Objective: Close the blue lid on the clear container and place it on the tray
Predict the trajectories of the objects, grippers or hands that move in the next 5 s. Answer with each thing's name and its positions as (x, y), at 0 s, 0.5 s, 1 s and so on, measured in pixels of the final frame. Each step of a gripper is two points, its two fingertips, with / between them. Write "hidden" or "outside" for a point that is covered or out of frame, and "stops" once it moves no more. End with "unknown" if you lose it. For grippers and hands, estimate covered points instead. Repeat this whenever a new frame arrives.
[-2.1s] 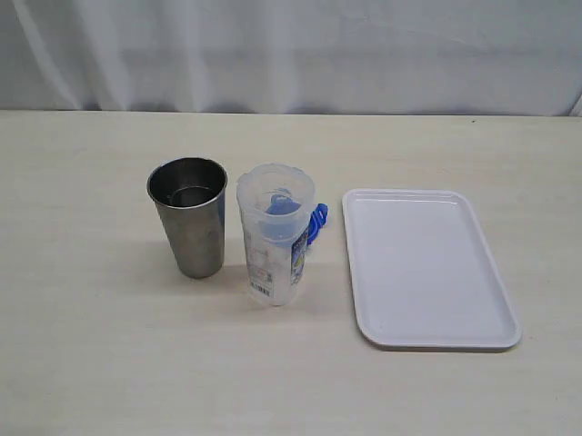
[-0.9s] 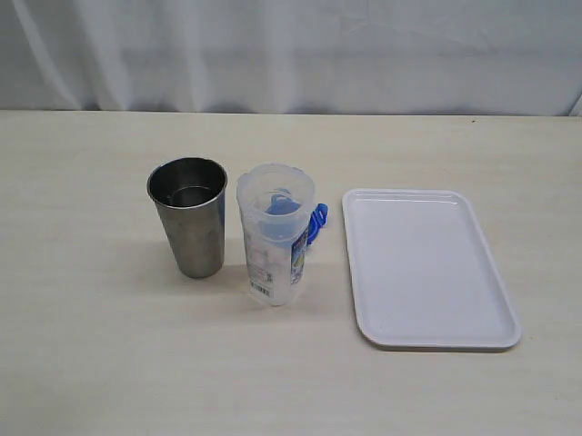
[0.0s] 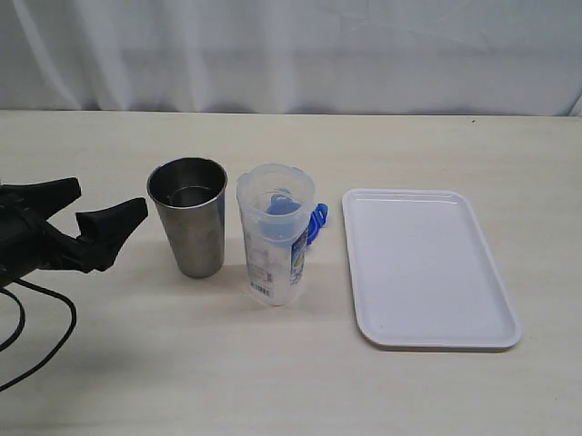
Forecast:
robot's left gripper: (81, 184)/(144, 205) (102, 181)/(161, 227) (145, 198)/(194, 246) (158, 196)/(203, 243) (172, 194)/(216, 241) (176, 179)/(221, 225) (182, 172)/(229, 217) (182, 170)/(229, 213) (184, 167)/(231, 209) stops

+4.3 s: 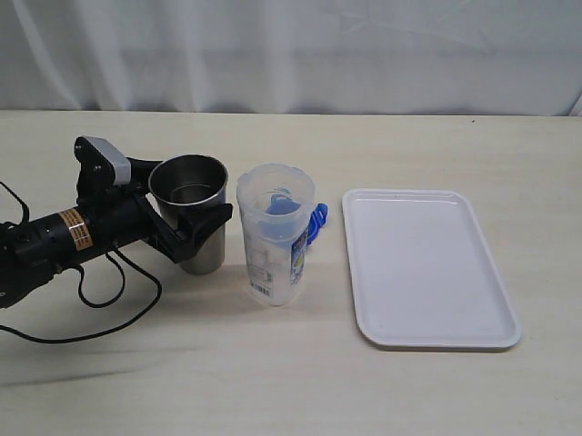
stainless steel cup: (189, 214) (189, 214) (188, 214) (187, 212) (185, 207) (187, 201) (187, 182) (184, 138) (194, 112) (220, 120) (234, 123)
robot's left gripper: (184, 167)/(231, 209) (184, 167)/(231, 209) (184, 167)/(231, 209) (189, 171)/(226, 204) (189, 171)/(225, 204) (189, 166)/(226, 198) (191, 150)/(228, 182) (186, 84)/(227, 118) (199, 61)/(240, 92) (230, 71)/(269, 108) (243, 80)/(275, 130)

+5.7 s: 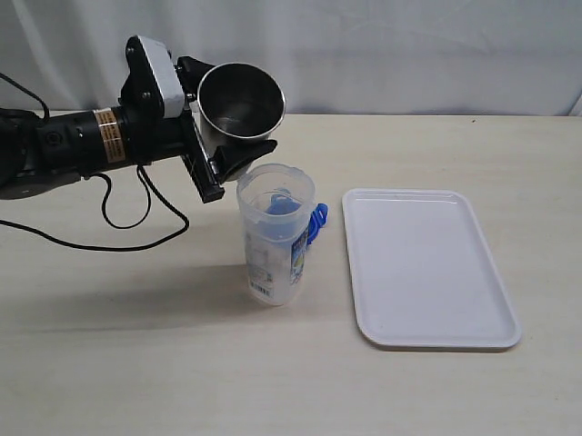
stainless steel cup: (238, 121) (241, 113) (243, 108) (244, 107) (245, 106) (245, 108) (245, 109) (244, 111) (243, 115) (237, 108) (200, 93)
robot's left gripper: (251, 79)/(278, 141) (254, 74)/(279, 140) (257, 68)/(280, 139) (258, 67)/(278, 140) (259, 66)/(277, 141) (260, 65)/(276, 141) (261, 65)/(275, 141) (261, 65)/(274, 141) (261, 69)/(271, 143) (257, 71)/(273, 144) (186, 53)/(233, 92)

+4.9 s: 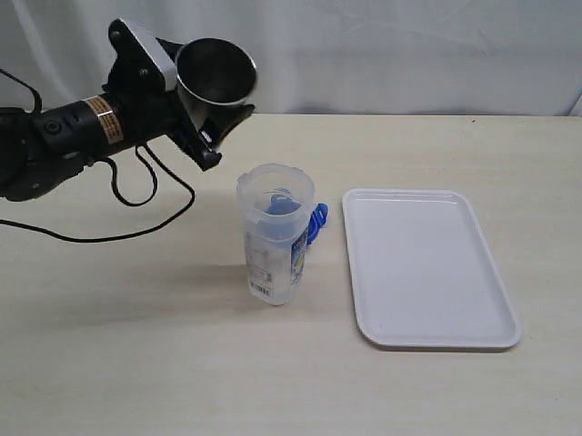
stainless steel cup: (214, 94) (147, 91) (151, 104) (158, 112) (160, 119) (160, 120) (159, 120) (156, 120) (153, 120) stops
robot's left gripper: (211, 53)/(251, 104) (137, 54)/(187, 67) (141, 67)/(187, 78) (147, 87)/(192, 98) (147, 88)/(191, 99) (147, 89)/(191, 99) (145, 92)/(190, 102) (137, 106)/(191, 118) (130, 125)/(184, 137) (128, 154)/(182, 166) (122, 148)/(179, 160)

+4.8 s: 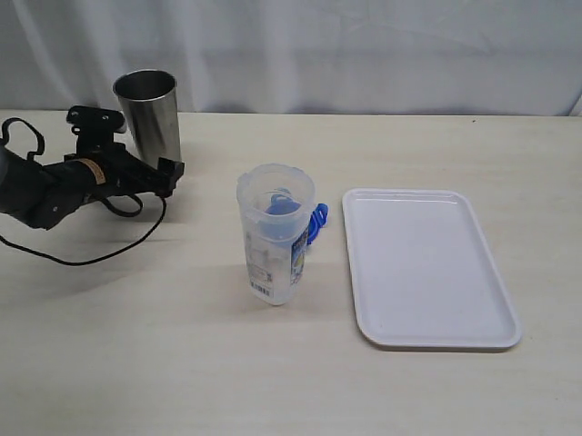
blue lid: (291, 221) (291, 221) (291, 221) (291, 221) (291, 221) (291, 221) (291, 221) (291, 221) (290, 220) (279, 217) (253, 221)
robot's left gripper: (128, 156)/(183, 168) (112, 145)/(172, 157) (176, 155)/(219, 164) (185, 178)/(210, 174) (228, 201)/(248, 193) (243, 219)/(265, 214) (249, 213)/(272, 208) (241, 215)/(264, 210) (249, 220)/(261, 218) (253, 219)/(255, 219) (224, 212)/(226, 212)

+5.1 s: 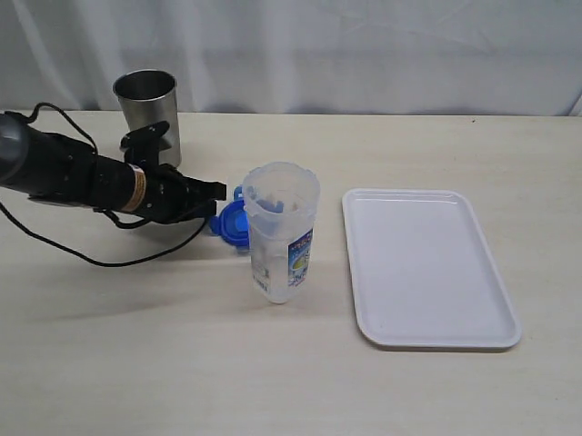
blue lid: (248, 222) (229, 233) (209, 245) (190, 256) (191, 256) (192, 256) (192, 259) (189, 238) (209, 124) (258, 67) (287, 75)
robot's left gripper: (215, 211)/(216, 210) (161, 210)/(162, 210) (155, 219)/(169, 222) (133, 251)/(160, 247) (140, 272)/(166, 266) (150, 272)/(174, 267) (155, 268)/(157, 268) (151, 237)/(153, 237) (167, 108)/(169, 108) (222, 40)/(224, 43) (273, 38)/(273, 41)

